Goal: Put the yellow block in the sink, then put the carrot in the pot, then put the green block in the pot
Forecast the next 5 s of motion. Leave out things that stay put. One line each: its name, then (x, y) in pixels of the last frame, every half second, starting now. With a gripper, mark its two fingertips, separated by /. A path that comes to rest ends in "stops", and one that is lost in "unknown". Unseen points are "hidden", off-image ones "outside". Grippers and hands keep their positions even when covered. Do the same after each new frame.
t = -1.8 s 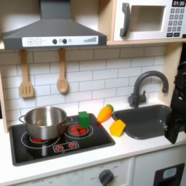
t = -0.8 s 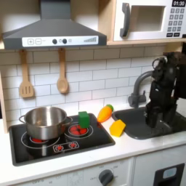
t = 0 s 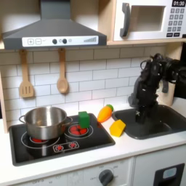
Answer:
gripper: (139, 123)/(147, 117) (129, 124)/(136, 118) (125, 128)/(132, 122) (122, 128)/(128, 122) (121, 128)/(128, 122) (119, 127)/(125, 122) (117, 128)/(124, 122) (116, 128)/(122, 122) (115, 128)/(121, 122) (115, 129)/(121, 123) (112, 133)/(119, 126)

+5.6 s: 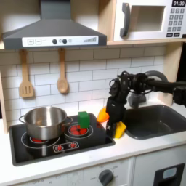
yellow block: (118, 129) (118, 129) (119, 130) (123, 125) (130, 120) (138, 117) (140, 128) (140, 132) (140, 135) stops
gripper: (110, 135)/(117, 128) (111, 136)/(118, 129) (113, 136)/(120, 129) (115, 126)/(121, 121) (124, 118)/(130, 113) (132, 121)/(140, 117) (133, 133)/(141, 128) (133, 138)/(141, 133) (131, 134)/(140, 128) (119, 125)/(130, 119) (109, 116)/(123, 112)

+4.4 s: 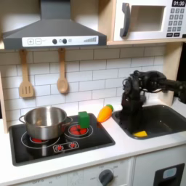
gripper: (122, 126)/(132, 120) (110, 118)/(123, 113) (109, 114)/(124, 111) (105, 114)/(120, 111) (103, 112)/(118, 113) (102, 109)/(117, 111) (97, 109)/(111, 111) (97, 113)/(111, 114) (97, 115)/(110, 116) (96, 114)/(109, 116) (97, 114)/(110, 115)

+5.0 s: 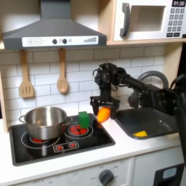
orange toy carrot: (104, 113) (106, 115) (107, 109) (98, 106) (87, 109) (81, 103) (67, 106) (57, 110) (51, 113) (49, 116) (48, 119)
gripper: (97, 114)/(110, 115) (101, 116)/(110, 117) (106, 108)/(116, 109) (91, 107)/(102, 106) (79, 111)/(88, 107) (72, 105)/(80, 100) (57, 108)/(65, 102) (48, 113)/(56, 107) (41, 117)/(50, 111) (39, 119)/(48, 113) (41, 118)/(54, 111)

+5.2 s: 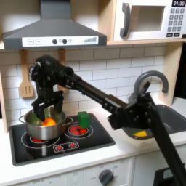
orange toy carrot: (48, 122) (47, 122) (43, 122) (47, 122) stops
gripper: (42, 116)/(56, 109) (50, 107)/(64, 102) (61, 110)/(76, 105) (71, 111)/(86, 107) (74, 114)/(89, 110) (77, 122)/(91, 119) (78, 124)/(92, 121) (79, 122)/(93, 120) (79, 124)/(93, 122) (80, 123)/(91, 122) (83, 124)/(90, 123)

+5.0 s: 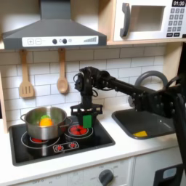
green block: (87, 120) (92, 114) (87, 105) (76, 102) (67, 107) (61, 111) (59, 112) (58, 114) (56, 121) stops
gripper: (83, 124)/(90, 123) (88, 115)/(96, 114) (83, 106)/(91, 105) (70, 106)/(78, 104) (62, 111)/(70, 108) (56, 114)/(64, 111) (54, 115)/(62, 112) (54, 116)/(62, 113) (51, 115)/(66, 110) (55, 113)/(70, 109) (59, 112)/(74, 109)

